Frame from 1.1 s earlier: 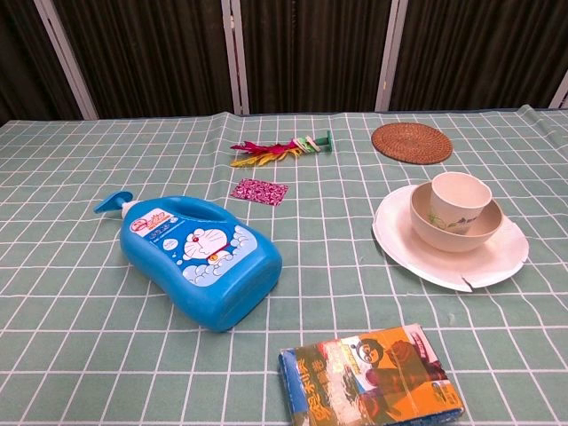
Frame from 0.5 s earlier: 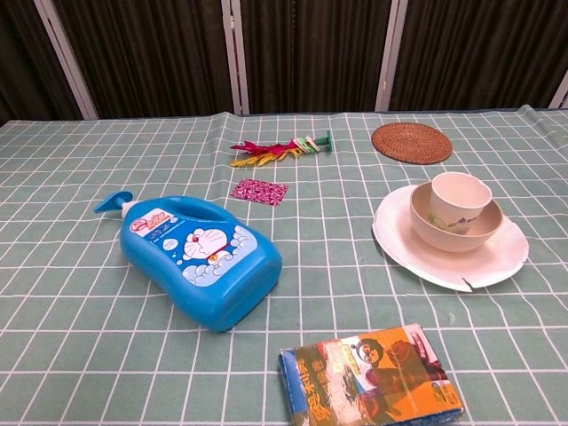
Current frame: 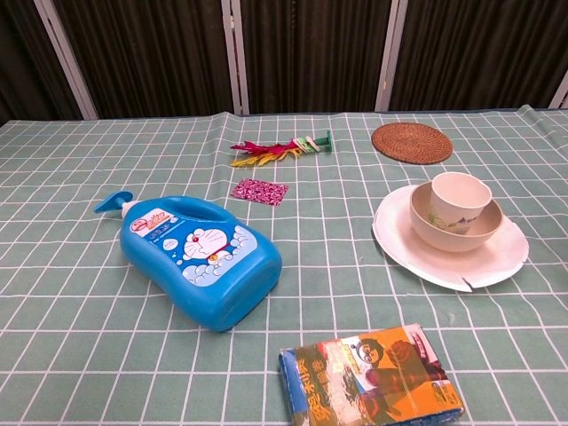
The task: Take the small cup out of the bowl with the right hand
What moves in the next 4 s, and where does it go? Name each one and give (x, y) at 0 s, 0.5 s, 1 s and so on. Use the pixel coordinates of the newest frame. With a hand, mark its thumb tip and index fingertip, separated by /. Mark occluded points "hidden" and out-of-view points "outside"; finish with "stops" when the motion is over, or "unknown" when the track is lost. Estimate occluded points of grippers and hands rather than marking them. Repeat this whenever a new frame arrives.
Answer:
small white floral cup: (457, 207) (457, 207) (457, 207) (456, 207) (457, 202) (473, 177) (566, 167) hidden hidden
right robot hand: outside (502, 209)/(499, 185) (482, 220)/(480, 198) (468, 218)/(466, 200) (468, 202)/(464, 194) (479, 170)/(475, 165) outside outside outside

